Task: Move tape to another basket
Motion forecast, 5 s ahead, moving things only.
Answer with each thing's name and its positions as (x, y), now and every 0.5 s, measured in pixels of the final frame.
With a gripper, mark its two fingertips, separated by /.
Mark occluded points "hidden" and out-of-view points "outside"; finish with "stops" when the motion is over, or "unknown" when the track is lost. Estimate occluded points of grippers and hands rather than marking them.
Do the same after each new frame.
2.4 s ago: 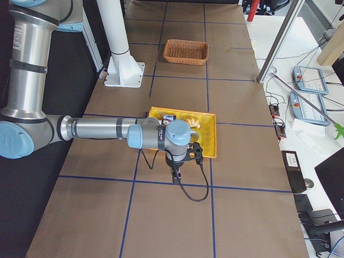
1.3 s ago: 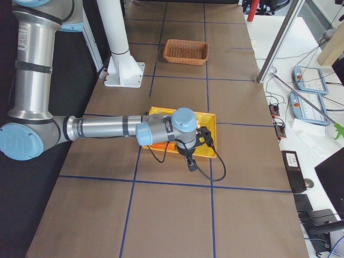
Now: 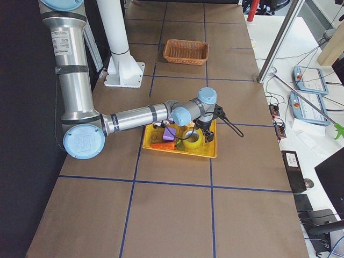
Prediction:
yellow tape roll: (192, 139) (192, 139) (192, 139) (192, 138) (193, 136) (197, 127) (205, 104) (200, 87) (196, 69) (192, 54) (185, 47)
yellow woven basket: (181, 132) (181, 132) (181, 132) (181, 132) (182, 131) (183, 129) (185, 126) stops
robot's left gripper: outside/(183, 0) outside/(183, 0) outside/(183, 0) outside/(183, 0) outside/(183, 0) outside outside (200, 5)/(196, 7) (197, 13)/(194, 12) (195, 15)/(192, 13) (190, 18)/(190, 12)
robot's right gripper: (197, 131)/(206, 143) (195, 136)/(203, 148) (193, 140)/(200, 149) (196, 143)/(198, 146) (198, 139)/(199, 141) (207, 123)/(209, 125) (212, 106)/(213, 109) (211, 86)/(212, 89) (203, 72)/(204, 75) (194, 61)/(195, 64) (187, 53)/(188, 56)

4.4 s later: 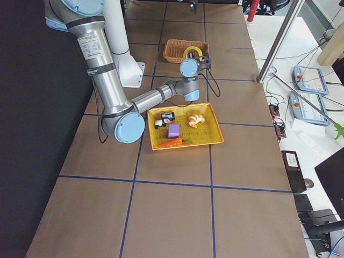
yellow tape roll: (193, 55) (186, 48) (178, 41) (169, 33) (166, 30) (164, 27) (162, 26) stops
robot's left gripper: (195, 14)/(192, 12) (191, 19)/(190, 13) (182, 17)/(182, 7) (175, 14)/(176, 0) (168, 17)/(170, 3) (162, 21)/(164, 7) (161, 22)/(164, 7) (159, 23)/(163, 8) (159, 26)/(163, 12) (160, 27)/(163, 13) (161, 23)/(162, 19)
robot's right gripper: (196, 63)/(197, 66) (188, 55)/(189, 58) (181, 43)/(181, 46) (170, 38)/(171, 41) (165, 33)/(165, 36) (164, 32)/(165, 35) stops

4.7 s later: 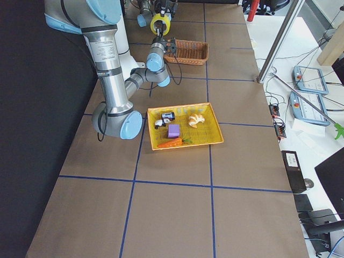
yellow tape roll: (160, 25) (160, 24) (160, 24) (162, 23) (167, 21) (175, 30) (182, 40) (185, 45) (186, 48) (188, 50) (190, 51)
robot's left gripper: (160, 26)/(162, 15) (161, 23)/(162, 20) (161, 22)/(162, 19) (163, 20)/(163, 16) (169, 19)/(170, 16) (176, 35)/(176, 33) (183, 47)/(183, 46) (188, 48)/(188, 49) (187, 50)/(187, 51) (187, 50)/(187, 53) (190, 33)/(186, 39)
robot's right gripper: (162, 30)/(163, 33) (162, 29)/(163, 34) (161, 26)/(163, 39) (161, 27)/(163, 41) (170, 38)/(172, 53) (186, 49)/(185, 66) (198, 65)/(196, 81) (203, 87)/(204, 103) (194, 116)/(198, 131) (185, 130)/(192, 145) (173, 146)/(179, 163)

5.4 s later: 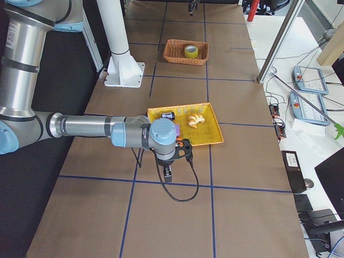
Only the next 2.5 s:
robot's left gripper: (196, 14)/(191, 20) outside/(192, 1) outside outside stops

